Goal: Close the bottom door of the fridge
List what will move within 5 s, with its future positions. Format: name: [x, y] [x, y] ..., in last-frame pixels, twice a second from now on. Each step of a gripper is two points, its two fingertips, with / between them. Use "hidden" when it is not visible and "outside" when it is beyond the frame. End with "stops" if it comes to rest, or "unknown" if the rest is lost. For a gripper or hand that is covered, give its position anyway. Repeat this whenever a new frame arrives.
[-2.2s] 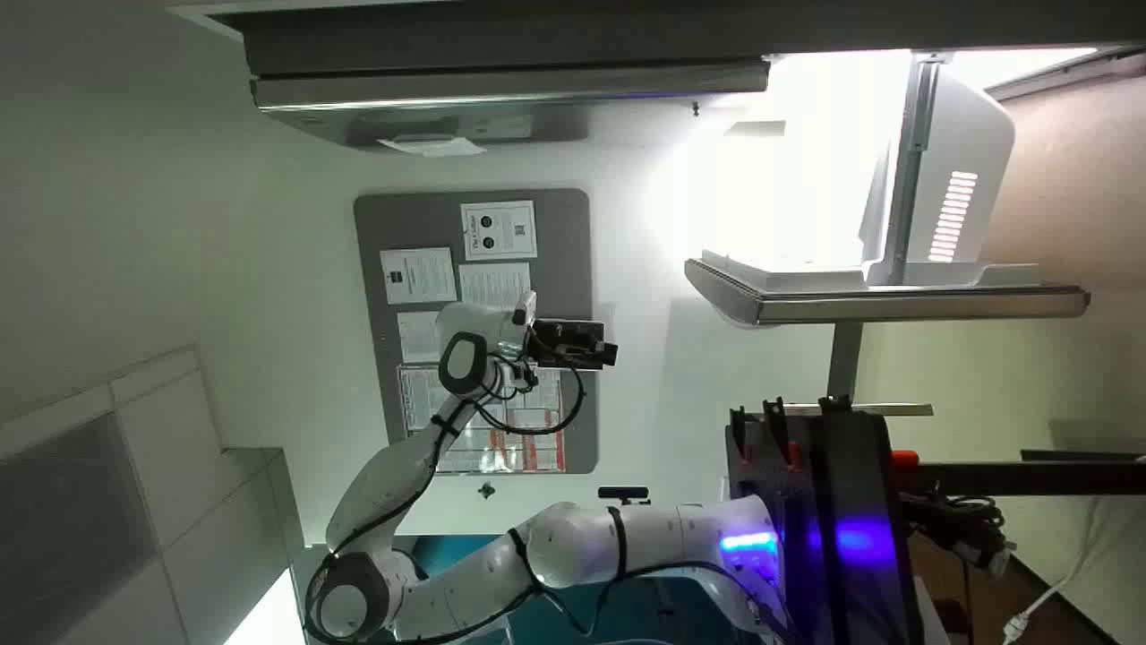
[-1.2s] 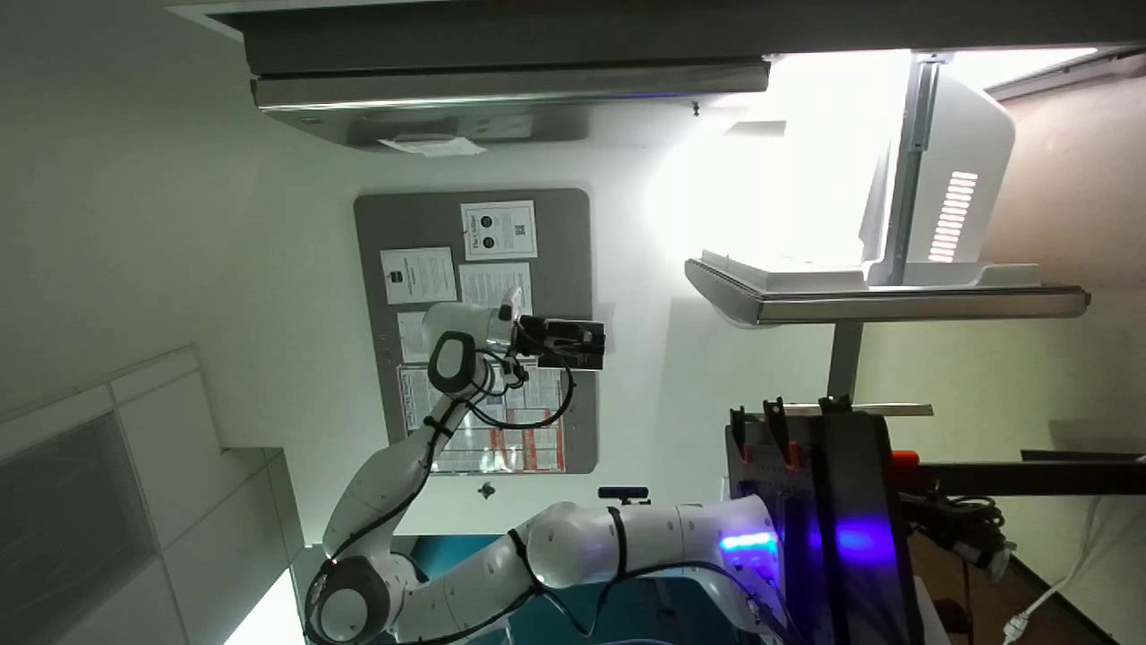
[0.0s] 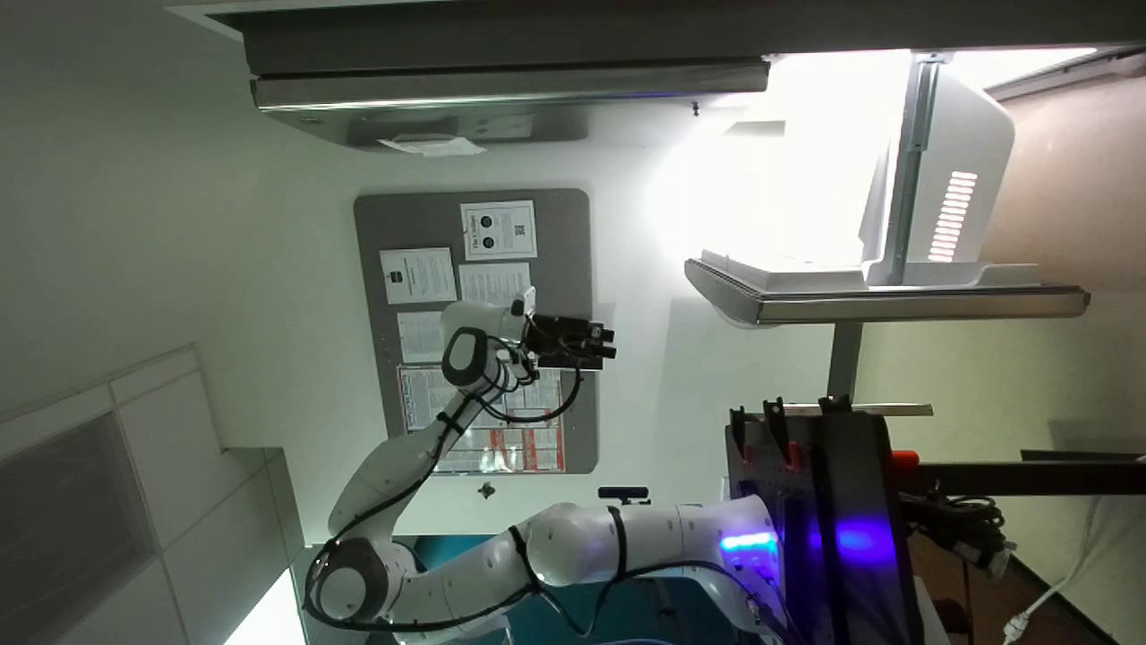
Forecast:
gripper: [613, 334]/[615, 351] [609, 320]/[617, 348] [607, 312]/[621, 344] [615, 314]/[632, 343] [628, 330]/[646, 356] [638, 344]/[659, 366] [639, 351]/[665, 365] [638, 356]/[666, 365] [638, 364]/[667, 373] [646, 369]/[674, 380] [652, 368]/[680, 380]

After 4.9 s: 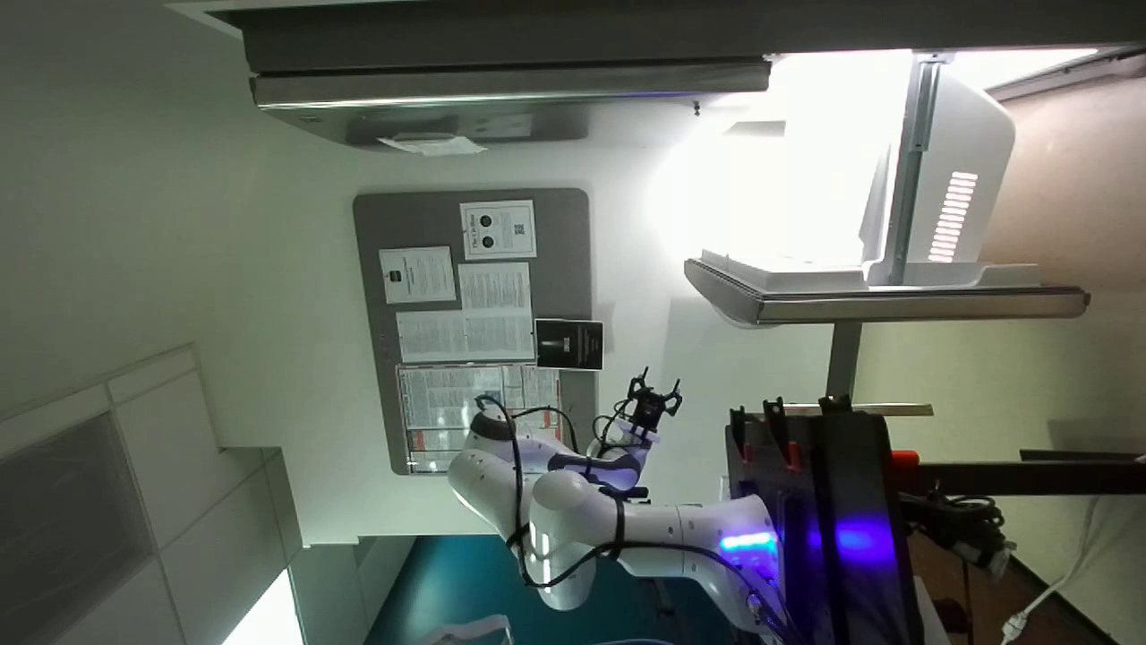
gripper: [650, 368]/[678, 380] [671, 360]/[700, 370] [679, 356]/[708, 366] [689, 351]/[718, 361] [695, 345]/[724, 354] [701, 339]/[732, 348] [706, 331]/[736, 340] [712, 328]/[742, 337] [715, 323]/[745, 331] [716, 320]/[747, 328] [729, 317]/[745, 322]

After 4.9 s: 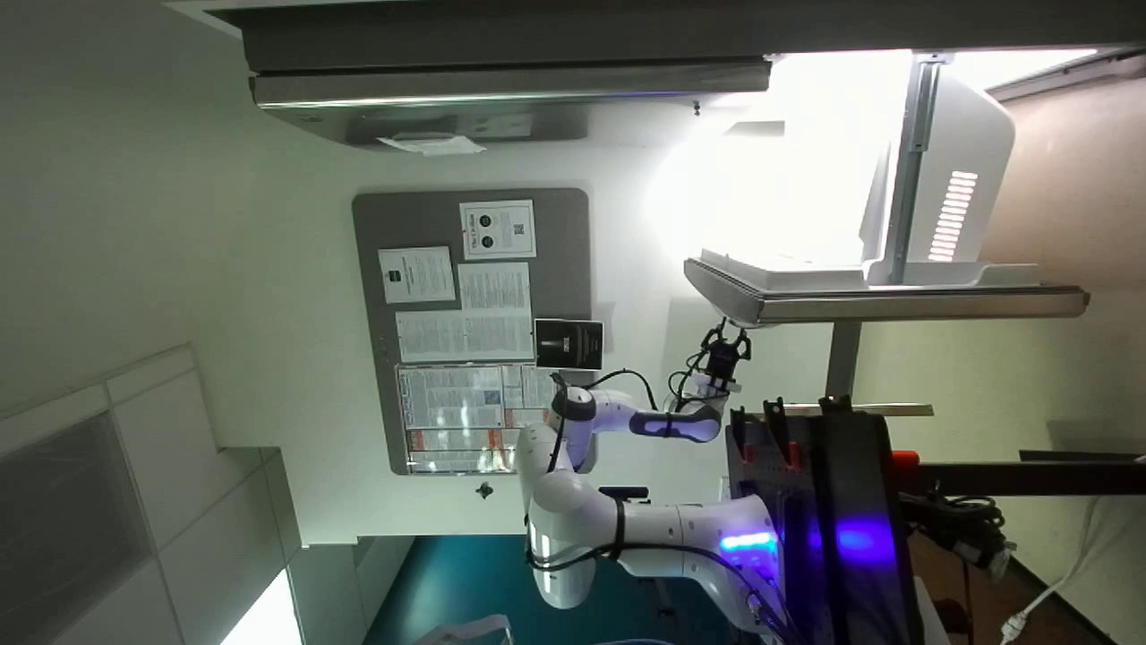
stainless steel freezer drawer door: [870, 237] [871, 232] [874, 217] [881, 186] [887, 156] [893, 136] [897, 124] [902, 112] [909, 99] stops
gripper: [726, 317]/[744, 322] [730, 316]/[744, 320] [734, 301]/[748, 305] [739, 259]/[755, 263] [742, 222]/[757, 225] [743, 195]/[760, 198] [744, 181]/[761, 184] [746, 152]/[780, 153] [701, 126]/[737, 114] [654, 157]/[689, 148] [645, 196]/[679, 204]

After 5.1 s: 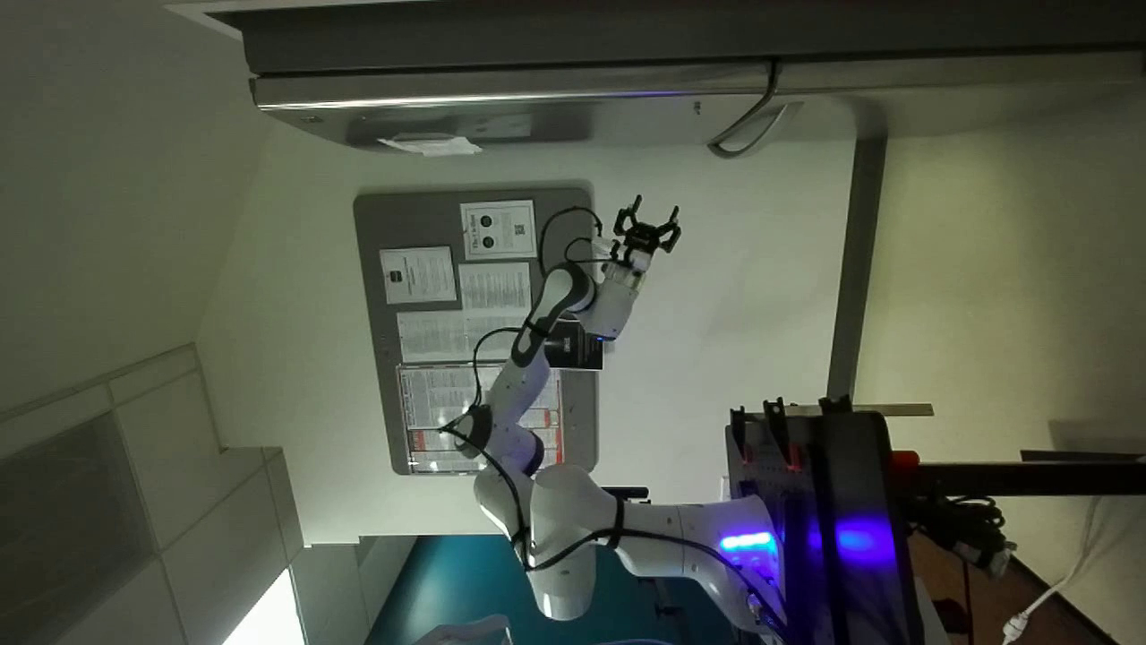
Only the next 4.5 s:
gripper: [641, 198]/[675, 208] [602, 218]/[632, 243] [621, 248]/[648, 279] [638, 277]/[654, 307] [630, 279]/[640, 305] stops

